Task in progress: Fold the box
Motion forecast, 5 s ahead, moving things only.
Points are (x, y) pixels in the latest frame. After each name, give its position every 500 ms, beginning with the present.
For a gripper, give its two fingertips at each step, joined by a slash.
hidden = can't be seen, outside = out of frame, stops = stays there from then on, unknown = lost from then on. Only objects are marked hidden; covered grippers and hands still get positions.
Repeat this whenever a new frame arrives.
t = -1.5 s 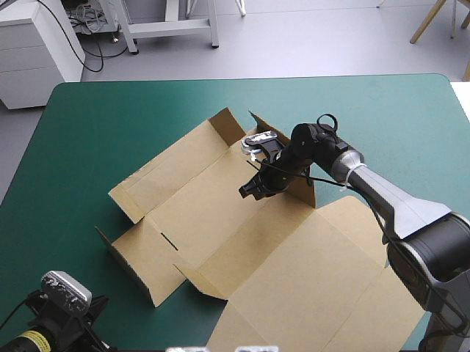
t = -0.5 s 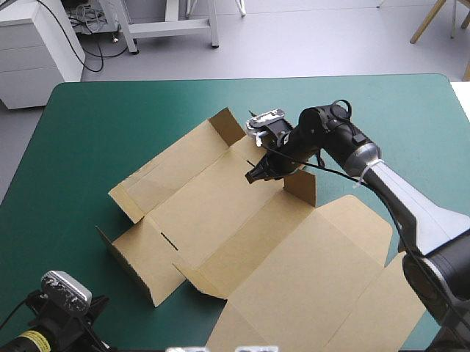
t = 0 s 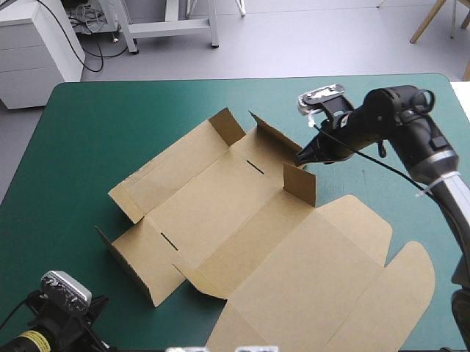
brown cardboard box: (266, 246) (266, 246) (266, 246) (266, 246) (266, 246) (267, 245) (269, 241) (256, 237) (247, 252) (246, 255) (246, 256)
left gripper: (62, 293)/(107, 299) (62, 293)/(107, 299) (62, 293)/(107, 299) (62, 293)/(107, 299) (62, 293)/(107, 299) (62, 293)/(106, 298) (62, 293)/(106, 298) (60, 289)/(106, 294) (55, 275)/(104, 283) stops
right gripper: (305, 163)/(334, 159) (310, 172)/(337, 171) (315, 181)/(339, 184) (313, 184)/(336, 185) (303, 184)/(317, 177) (301, 186)/(308, 180) (300, 182)/(303, 179) (276, 175)/(276, 172) (247, 181)/(247, 178) (245, 184)/(245, 179) (258, 181)/(262, 169)

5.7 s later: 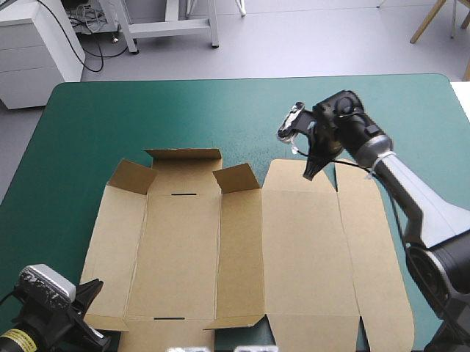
left gripper: (54, 274)/(102, 282) (54, 274)/(102, 282) (58, 260)/(105, 267) (62, 245)/(108, 252) (66, 229)/(112, 237) (29, 202)/(52, 206) (0, 221)/(12, 222) (26, 236)/(38, 235) (69, 255)/(76, 251) (106, 272)/(109, 265) (119, 278)/(126, 271)
right gripper: (307, 163)/(319, 142) (417, 146)/(451, 141) (409, 187)/(447, 183) (400, 230)/(440, 227) (391, 272)/(433, 270) stops

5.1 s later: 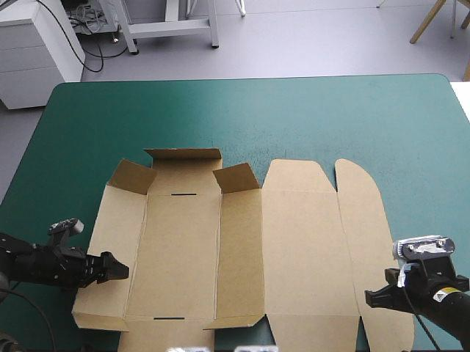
brown cardboard box: (245, 255) (246, 255) (245, 255) (245, 236) (267, 240) (291, 249) (294, 246) stops
left gripper: (121, 279)/(128, 272) (119, 280)/(120, 278) (117, 275)/(118, 273) (116, 223)/(117, 223) (178, 172)/(179, 174) (238, 158)/(238, 160) (256, 154)/(256, 152) (259, 152)/(259, 147) stops
right gripper: (388, 271)/(430, 268) (387, 271)/(430, 268) (387, 271)/(430, 268) (387, 271)/(430, 268) (387, 271)/(430, 268) (387, 271)/(430, 268) (387, 271)/(430, 268) (387, 271)/(430, 268) (383, 271)/(427, 269) (388, 251)/(426, 245) (403, 201)/(426, 185)

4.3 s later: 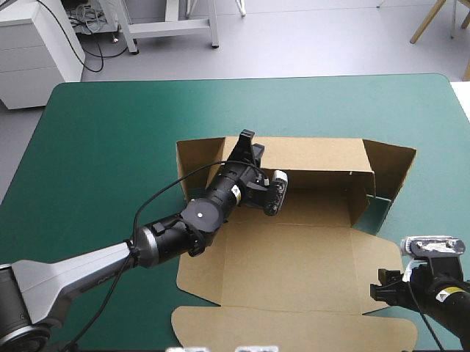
right gripper: (381, 271)/(426, 270) (396, 222)/(426, 210) (411, 173)/(426, 152) (396, 140)/(418, 132) (389, 148)/(414, 145) (382, 179)/(408, 177) (363, 207)/(390, 205) (352, 198)/(376, 195) (343, 187)/(357, 185) (345, 188)/(351, 187) (345, 186)/(350, 186)

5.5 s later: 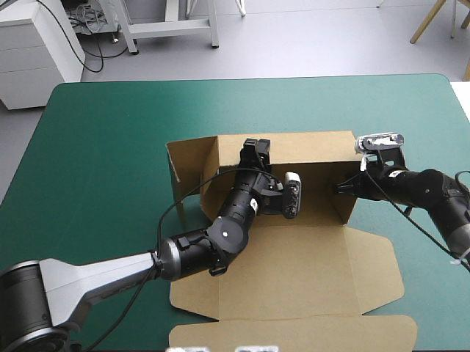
brown cardboard box: (284, 246) (281, 244) (279, 243) (276, 242) (281, 244) (283, 246) (283, 246) (283, 246) (287, 243) (291, 201) (270, 200)
left gripper: (261, 163)/(264, 142) (272, 175)/(280, 156) (218, 165)/(266, 157) (139, 136)/(180, 126) (71, 132)/(110, 141) (59, 153)/(79, 157) (71, 159)/(74, 160) (80, 165)/(83, 165) (81, 166)/(84, 166) (97, 159)/(100, 158) (130, 146)/(132, 144)
right gripper: (345, 185)/(350, 185) (347, 178)/(352, 179) (350, 183)/(355, 184) (348, 176)/(353, 176) (334, 170)/(342, 169) (326, 154)/(343, 152) (326, 154)/(347, 151) (320, 179)/(338, 175) (328, 176)/(334, 174) (353, 138)/(359, 138) (331, 133)/(337, 132)

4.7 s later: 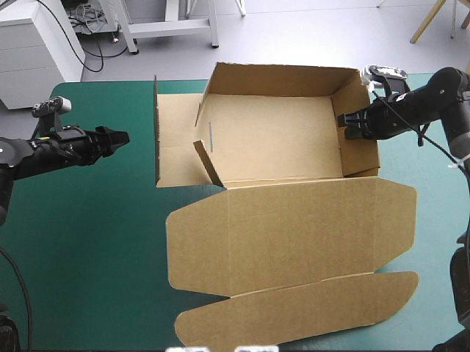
brown cardboard box: (285, 198) (261, 202) (247, 212) (233, 223) (220, 233) (232, 237) (238, 242) stops
left gripper: (112, 148)/(114, 146) (142, 145)/(143, 142) (140, 159)/(145, 157) (138, 175)/(148, 171) (135, 190)/(150, 186) (155, 180)/(166, 179) (170, 180)/(177, 180) (172, 175)/(191, 180) (166, 137)/(193, 134) (128, 138)/(162, 136) (84, 178)/(126, 186)
right gripper: (349, 135)/(355, 134) (320, 131)/(326, 131) (300, 142)/(306, 141) (281, 153)/(286, 152) (262, 164)/(267, 164) (284, 170)/(289, 169) (295, 178)/(300, 178) (291, 180)/(310, 178) (293, 162)/(322, 158) (297, 163)/(325, 160) (296, 176)/(322, 174)

